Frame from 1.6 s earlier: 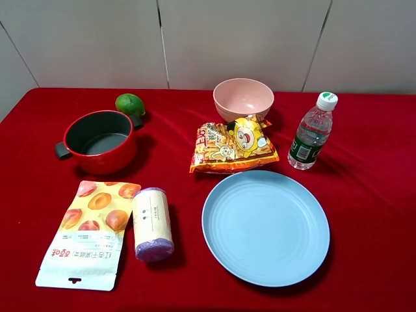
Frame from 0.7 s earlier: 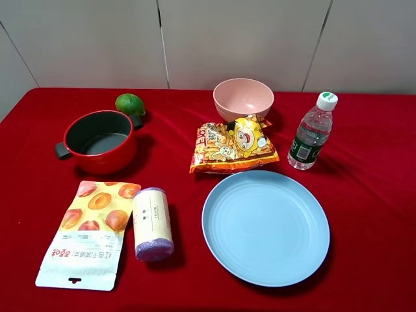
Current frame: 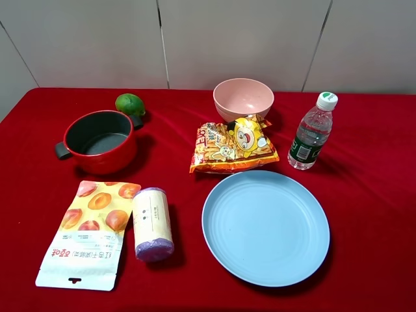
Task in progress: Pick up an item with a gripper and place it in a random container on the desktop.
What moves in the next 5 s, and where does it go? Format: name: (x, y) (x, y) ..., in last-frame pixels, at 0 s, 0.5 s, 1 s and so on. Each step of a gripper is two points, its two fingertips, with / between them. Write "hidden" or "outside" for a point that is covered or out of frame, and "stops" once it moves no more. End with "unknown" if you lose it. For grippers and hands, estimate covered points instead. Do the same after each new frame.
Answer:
black robot gripper: outside outside (16, 192)/(1, 185) (70, 206)/(11, 200) (112, 224)/(49, 219) (149, 226)/(89, 223) (172, 218)/(116, 216) (178, 221)/(122, 222) (180, 223)/(128, 225) (179, 223)/(131, 227) (178, 222)/(138, 224)

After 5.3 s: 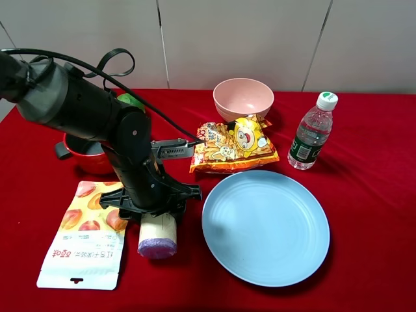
purple bag roll with white label: (159, 222) (161, 217) (164, 212) (168, 199) (174, 179) (184, 161) (212, 155) (248, 172) (259, 196) (264, 205) (269, 216)
black robot gripper: (179, 221)/(138, 223) (183, 217)/(141, 219) (187, 213)/(144, 214) (190, 200)/(146, 200) (198, 183)/(152, 179) (211, 165)/(161, 158) (239, 160)/(190, 149) (272, 180)/(227, 164) (283, 203)/(241, 187) (286, 213)/(247, 195) (289, 223)/(252, 205)

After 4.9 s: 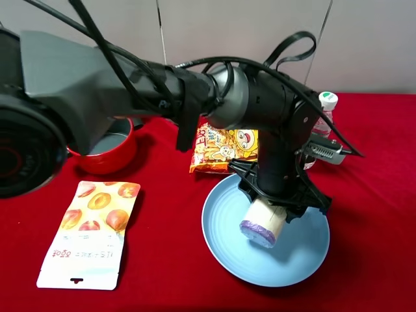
purple bag roll with white label: (268, 215) (269, 218) (276, 223) (289, 228) stops
black robot gripper: (289, 222)/(252, 204) (290, 226)/(252, 207) (297, 229)/(246, 203) (303, 220)/(248, 191) (315, 201)/(257, 168) (325, 179)/(264, 141) (310, 161)/(247, 115) (247, 145)/(198, 113) (148, 166)/(108, 150) (54, 201)/(22, 196) outside

